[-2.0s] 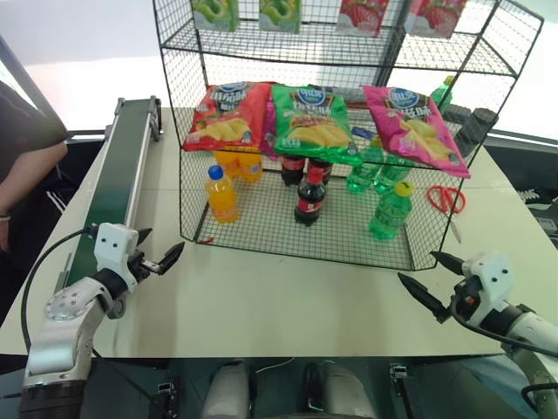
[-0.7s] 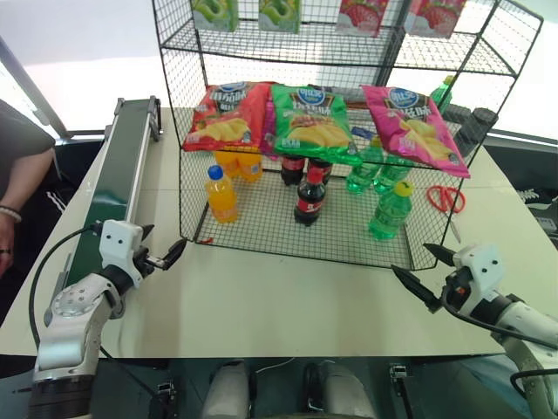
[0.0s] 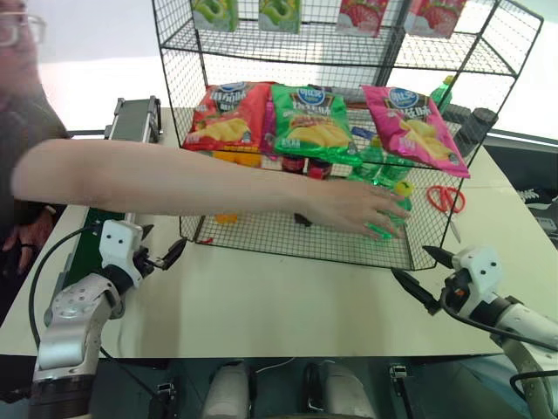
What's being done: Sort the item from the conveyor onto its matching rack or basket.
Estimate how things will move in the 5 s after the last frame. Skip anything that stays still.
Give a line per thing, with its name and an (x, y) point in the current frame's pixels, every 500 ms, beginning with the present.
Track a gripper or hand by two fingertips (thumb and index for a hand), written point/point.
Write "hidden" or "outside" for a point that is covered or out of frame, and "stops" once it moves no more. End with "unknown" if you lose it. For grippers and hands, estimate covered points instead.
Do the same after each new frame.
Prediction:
green soda bottle with yellow cap: (391, 212) (387, 208) (296, 175) (60, 80) (102, 88) (117, 95) (112, 107) (107, 119) (102, 132) (96, 147) (90, 163)
left gripper: (154, 224)/(187, 238) (153, 223)/(185, 238) (157, 226)/(189, 240) (145, 226)/(179, 235) (110, 223)/(149, 225) (61, 222)/(106, 218) stops
right gripper: (391, 268)/(422, 246) (388, 267)/(419, 246) (387, 268)/(418, 248) (372, 263)/(402, 241) (344, 263)/(370, 236) (314, 262)/(339, 234) (312, 261)/(336, 233) (311, 262)/(335, 234) (307, 264)/(330, 235) (300, 267)/(321, 236) (290, 271)/(311, 237)
hand on the left: (4, 250)/(19, 274) (17, 243)/(31, 266) (0, 247)/(11, 273) (0, 255)/(13, 277) (1, 256)/(16, 274) (3, 252)/(21, 272) (2, 250)/(20, 270) (1, 251)/(16, 269) (2, 251)/(12, 268) (1, 251)/(15, 269) (1, 251)/(17, 270)
hand on the right: (380, 188)/(406, 198) (397, 180)/(407, 178) (275, 120)/(298, 118) outside (72, 66)/(88, 57) outside outside outside outside outside outside

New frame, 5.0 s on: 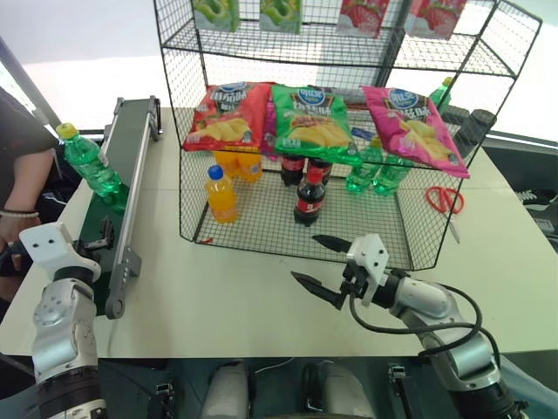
green soda bottle with yellow cap: (90, 163) (84, 182) (74, 203) (65, 220) (125, 192) (275, 238) (305, 242) (327, 223) (379, 209) stops
left gripper: (63, 221)/(108, 216) (61, 220)/(107, 215) (59, 220)/(106, 213) (58, 223)/(98, 216) (113, 203)/(162, 201) (264, 235)/(291, 261) (299, 236)/(314, 269) (286, 226)/(303, 260) (271, 225)/(293, 258) (275, 225)/(295, 258) (277, 227)/(298, 260)
right gripper: (290, 271)/(311, 237) (282, 273)/(303, 235) (282, 274)/(303, 236) (281, 276)/(301, 237) (291, 267)/(310, 231) (284, 259)/(303, 219) (289, 255)/(310, 223) (308, 230)/(336, 209) (363, 207)/(397, 203) (362, 204)/(402, 202) (369, 215)/(408, 207)
hand on the left: (1, 251)/(17, 270) (1, 251)/(18, 271) (0, 243)/(9, 255) (18, 228)/(31, 244) (0, 229)/(17, 245) (23, 212)/(19, 240) (2, 206)/(0, 230) (0, 207)/(0, 233) (16, 211)/(38, 230) (3, 210)/(25, 232) (0, 226)/(32, 241)
hand on the right: outside outside outside outside outside outside outside (13, 241)/(39, 249) (12, 251)/(35, 256) (6, 262)/(27, 268) (5, 269)/(27, 273)

